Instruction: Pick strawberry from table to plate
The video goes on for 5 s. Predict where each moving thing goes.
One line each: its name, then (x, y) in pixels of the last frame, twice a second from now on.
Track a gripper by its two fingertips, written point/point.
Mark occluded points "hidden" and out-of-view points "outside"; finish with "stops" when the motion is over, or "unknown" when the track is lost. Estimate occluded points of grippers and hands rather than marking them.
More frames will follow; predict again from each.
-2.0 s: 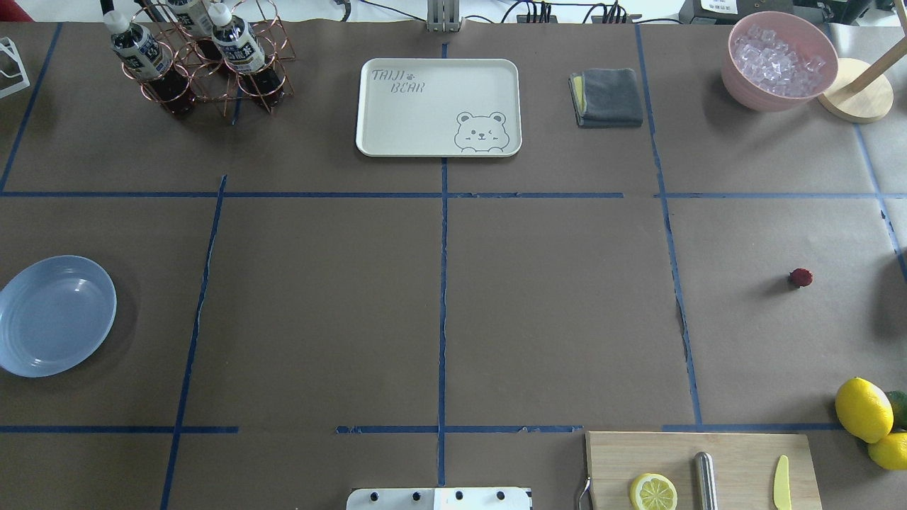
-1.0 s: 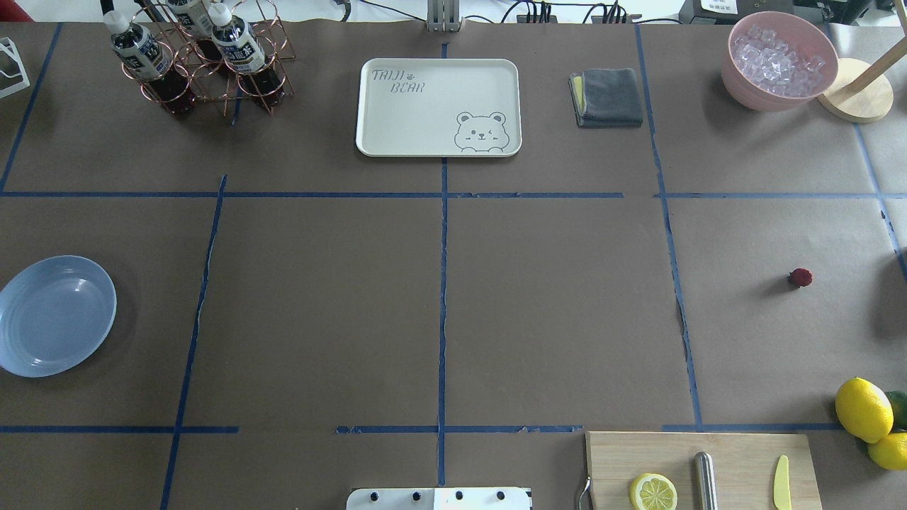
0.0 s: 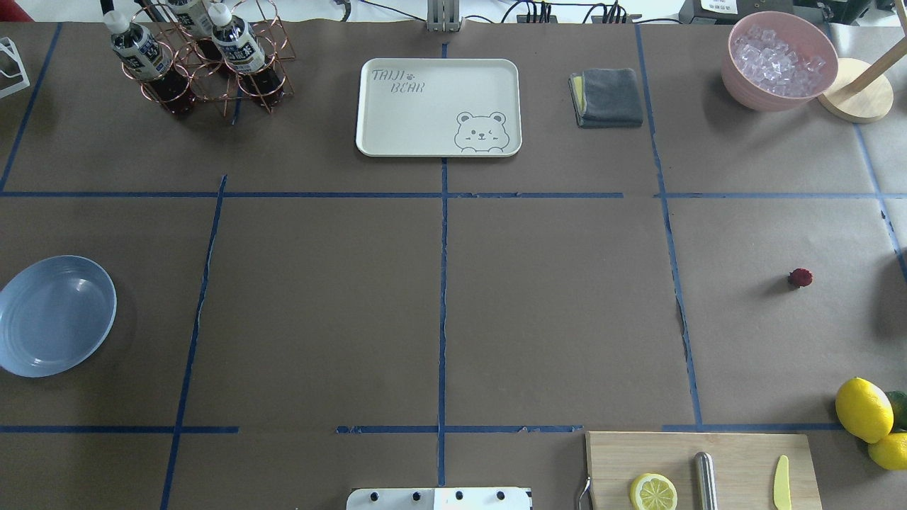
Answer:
blue round plate: (54, 316) (54, 316) (56, 315) (123, 294) (190, 273) (328, 271) (395, 291) (438, 306) stops
robot's left gripper: outside outside/(18, 275) (10, 282)/(27, 291) (34, 283)/(36, 284) (104, 247)/(105, 248) (274, 250)/(276, 250) (379, 282)/(381, 282) (382, 284)/(391, 285) (339, 271)/(380, 282) (212, 204)/(257, 225) outside/(21, 160)
robot's right gripper: outside outside outside outside outside outside outside outside outside outside (890, 195)/outside

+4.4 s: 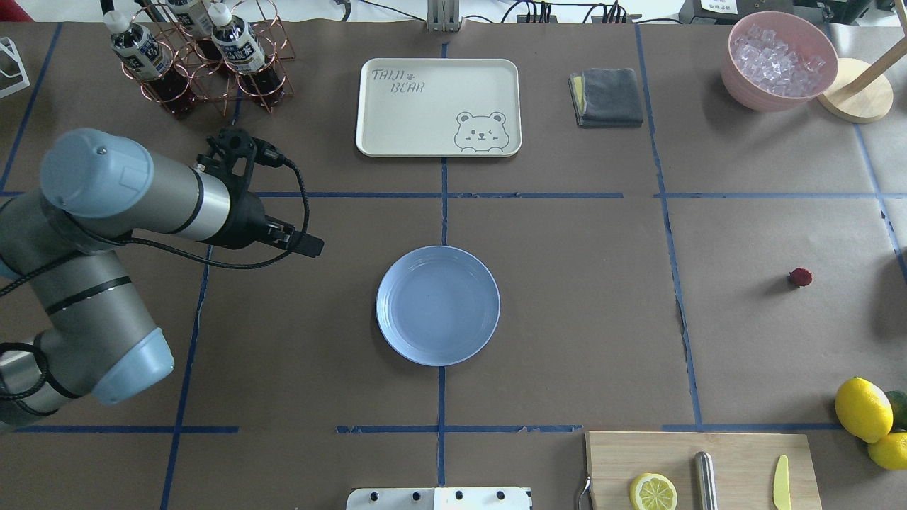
small red strawberry: (801, 278) (801, 278) (801, 278) (801, 278) (801, 278) (801, 278) hidden (799, 276) (752, 253) (679, 222) hidden
robot's left gripper: (267, 226)/(313, 245) (36, 151)/(80, 170) outside outside stops
robot's right gripper: outside outside (847, 200)/(898, 186) (805, 216)/(859, 204) (797, 249)/(847, 238) (788, 267)/(834, 256) (779, 279)/(821, 268) (784, 281)/(808, 274) (762, 262)/(778, 257) (621, 219)/(639, 218) (493, 253)/(513, 254)

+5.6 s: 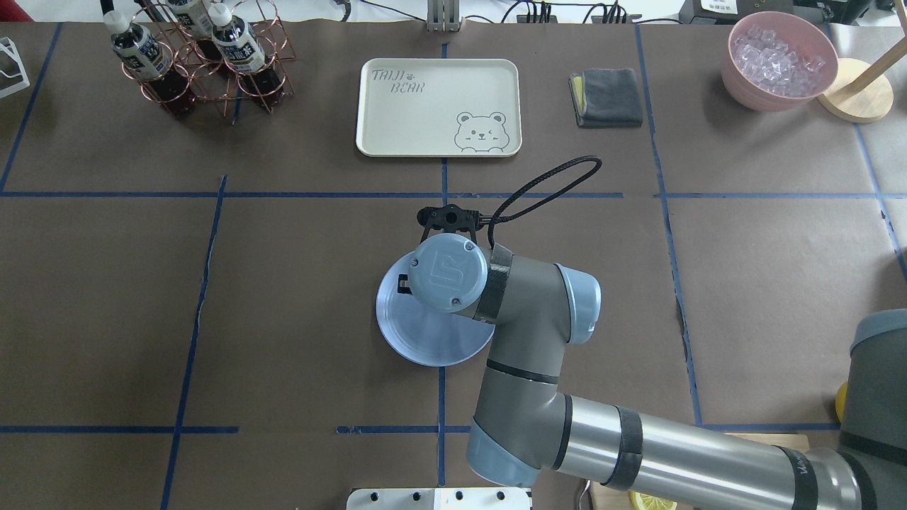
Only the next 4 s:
robot's right gripper: (434, 292)/(453, 294) (432, 302)/(450, 304) (418, 300)/(457, 302) (459, 238)/(514, 237) (642, 193)/(694, 180) (864, 204)/outside outside outside outside

